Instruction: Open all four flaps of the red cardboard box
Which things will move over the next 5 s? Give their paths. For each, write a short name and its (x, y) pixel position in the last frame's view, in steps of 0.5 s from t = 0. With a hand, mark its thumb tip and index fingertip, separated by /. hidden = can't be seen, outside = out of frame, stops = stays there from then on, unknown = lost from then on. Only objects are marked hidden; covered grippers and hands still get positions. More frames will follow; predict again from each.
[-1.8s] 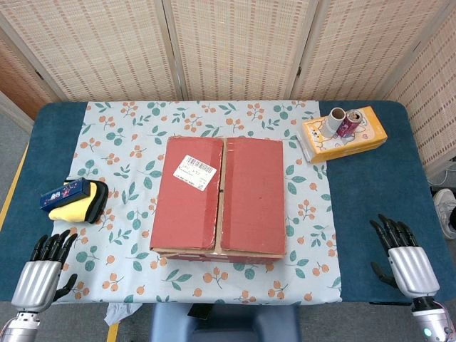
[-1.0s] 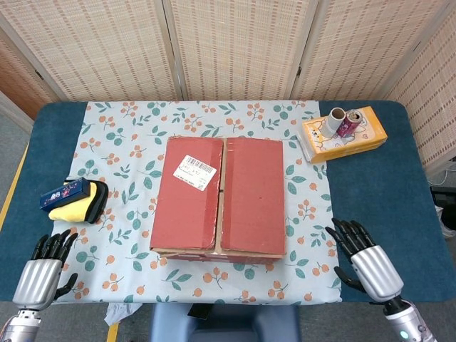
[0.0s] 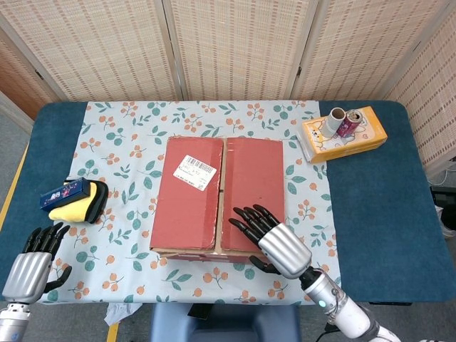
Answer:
red cardboard box: (220, 197) (220, 197) (220, 197) (221, 196) (226, 197) stops
left robot hand: (70, 266)/(69, 226) (68, 266)/(66, 225) (65, 265)/(62, 224) (63, 263)/(59, 223) (65, 264)/(63, 224) (79, 266)/(80, 226) (108, 262)/(117, 224) (142, 252)/(154, 212) (164, 248)/(179, 207) (185, 254)/(204, 215) (200, 255)/(222, 217)
right robot hand: (251, 257)/(229, 219) (238, 253)/(214, 217) (232, 247)/(209, 209) (250, 236)/(233, 197) (305, 238)/(298, 198) (354, 249)/(357, 207) (371, 252)/(378, 211) (383, 248)/(394, 206) (388, 244)/(402, 202) (392, 241)/(408, 199) (394, 241)/(410, 199)

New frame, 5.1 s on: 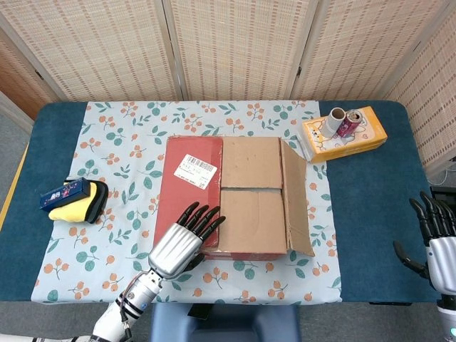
red cardboard box: (229, 198) (229, 198) (229, 198) (229, 197) (219, 194) (222, 196) stops
left robot hand: (202, 254)/(225, 217) (205, 249)/(225, 213) (206, 247)/(226, 209) (199, 240)/(219, 202) (158, 224)/(166, 184) (117, 218)/(116, 177) (95, 238)/(94, 198) (68, 237)/(60, 196) (55, 234)/(41, 194) (50, 236)/(36, 194) (50, 236)/(36, 194)
right robot hand: (394, 242)/(410, 199) (395, 242)/(412, 199) (396, 242)/(413, 199) (394, 242)/(410, 199) (392, 243)/(407, 200) (382, 242)/(393, 200) (340, 221)/(339, 178) (286, 207)/(274, 166) (263, 199)/(247, 161) (260, 188)/(246, 152) (256, 181)/(245, 139)

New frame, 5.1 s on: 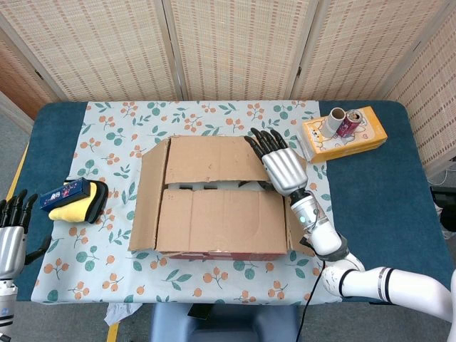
left robot hand: (50, 237)/(36, 194) (43, 234)/(28, 192) (31, 232)/(14, 191) (27, 231)/(8, 190) (27, 231)/(8, 191) (28, 231)/(10, 191) (30, 232)/(12, 191) stops
right robot hand: (255, 180)/(244, 137) (252, 156)/(242, 110) (249, 123)/(240, 78) (256, 108)/(250, 62) (259, 132)/(253, 88) (264, 177)/(255, 133) (267, 199)/(257, 157) (261, 210)/(250, 168) (259, 214)/(248, 171) (259, 213)/(250, 171) (262, 215)/(252, 172)

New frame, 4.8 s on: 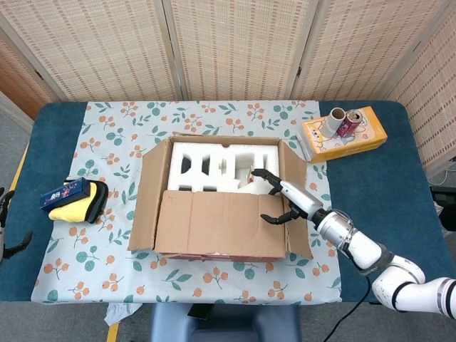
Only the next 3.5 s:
red cardboard box: (221, 199) (221, 199) (221, 199) (221, 199) (221, 199) (221, 206) (223, 213) (223, 221)
left robot hand: (31, 232)/(14, 191) (32, 231)/(15, 191) (33, 231)/(16, 190) (34, 231)/(18, 190) (37, 231)/(22, 190) (40, 231)/(27, 190) (43, 231)/(31, 190) (43, 231)/(31, 190)
right robot hand: (261, 215)/(251, 173) (263, 215)/(254, 172) (265, 216)/(256, 170) (267, 223)/(255, 172) (272, 242)/(259, 186) (279, 279)/(262, 221) (295, 295)/(278, 236) (308, 305)/(291, 248)

